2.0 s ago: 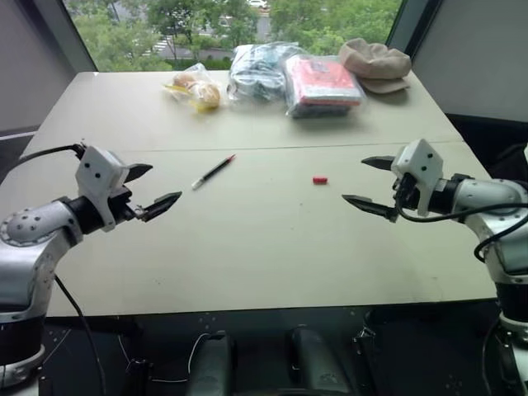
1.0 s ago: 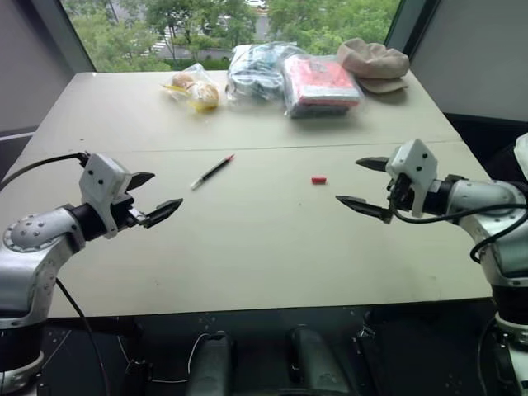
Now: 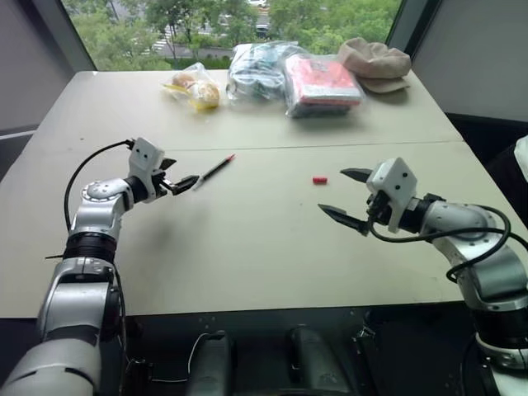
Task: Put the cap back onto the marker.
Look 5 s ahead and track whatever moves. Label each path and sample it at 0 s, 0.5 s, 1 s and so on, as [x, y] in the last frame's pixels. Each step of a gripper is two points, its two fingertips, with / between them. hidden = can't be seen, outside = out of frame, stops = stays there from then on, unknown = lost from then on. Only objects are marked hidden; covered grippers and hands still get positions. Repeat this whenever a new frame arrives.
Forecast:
black marker with red tip: [213, 172] [213, 172] [213, 172] [213, 172] [213, 172] [211, 160] [210, 178] [205, 179] [203, 178] stops
left gripper: [177, 161]/[200, 176] [194, 164]/[215, 179] [196, 167]/[219, 181] [207, 172]/[214, 177] [209, 172]/[212, 176] [205, 163]/[208, 167] [203, 181]/[206, 186] [199, 183]/[202, 187] stops
right gripper: [339, 171]/[318, 205] [342, 174]/[318, 205] [346, 172]/[320, 204] [351, 169]/[324, 201] [351, 169]/[324, 200] [346, 167]/[323, 195] [324, 166]/[309, 191] [323, 166]/[307, 189] [321, 168]/[304, 189] [317, 170]/[299, 191] [311, 177]/[308, 183]

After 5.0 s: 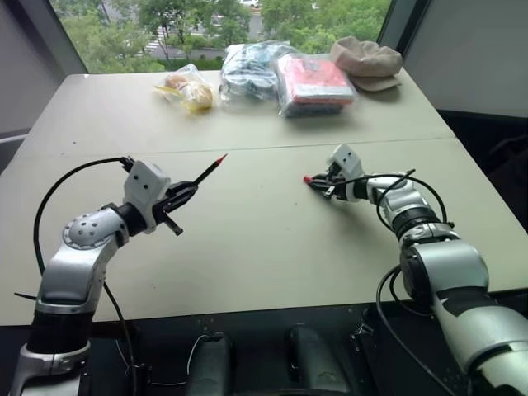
black marker with red tip: [200, 178] [205, 177] [228, 204] [231, 200] [231, 200] [234, 201] [235, 201] [235, 202] [235, 203] [236, 204] [237, 207]
red marker cap: [310, 180] [309, 182] [296, 177] [286, 187] [281, 190] [277, 192] [274, 194] [272, 196] [269, 198] [267, 199] [266, 202]
left gripper: [195, 182]/[198, 186] [199, 181]/[202, 186] [219, 204]/[221, 209] [222, 199]/[224, 205] [222, 199]/[224, 205] [224, 201]/[226, 207] [225, 201]/[227, 207] [225, 201]/[227, 207] [226, 202]/[228, 208] stops
right gripper: [311, 177]/[308, 183] [310, 180]/[307, 186] [296, 173]/[295, 181] [286, 183]/[285, 191] [281, 186]/[280, 193] [277, 188]/[277, 195] [274, 190]/[274, 198] [273, 192]/[272, 199] [270, 194]/[270, 201] [268, 195]/[268, 203] [263, 196]/[264, 209]

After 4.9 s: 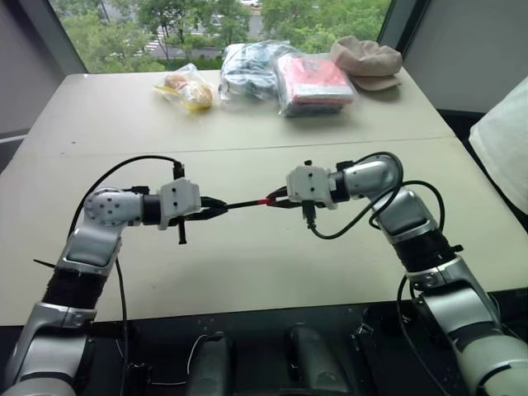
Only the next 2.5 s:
black marker with red tip: [236, 205] [242, 213] [200, 192] [154, 216] [157, 223] [163, 228]
red marker cap: [266, 200] [270, 208] [220, 172] [162, 191] [162, 199] [166, 203]
left gripper: [227, 204]/[229, 210] [231, 212]/[233, 218] [192, 198]/[196, 203] [151, 224]/[157, 224] [137, 228]/[164, 227] [125, 227]/[171, 224]
right gripper: [266, 196]/[266, 205] [249, 196]/[256, 226] [266, 176]/[267, 214] [264, 162]/[258, 200] [273, 150]/[266, 189] [280, 144]/[271, 184]

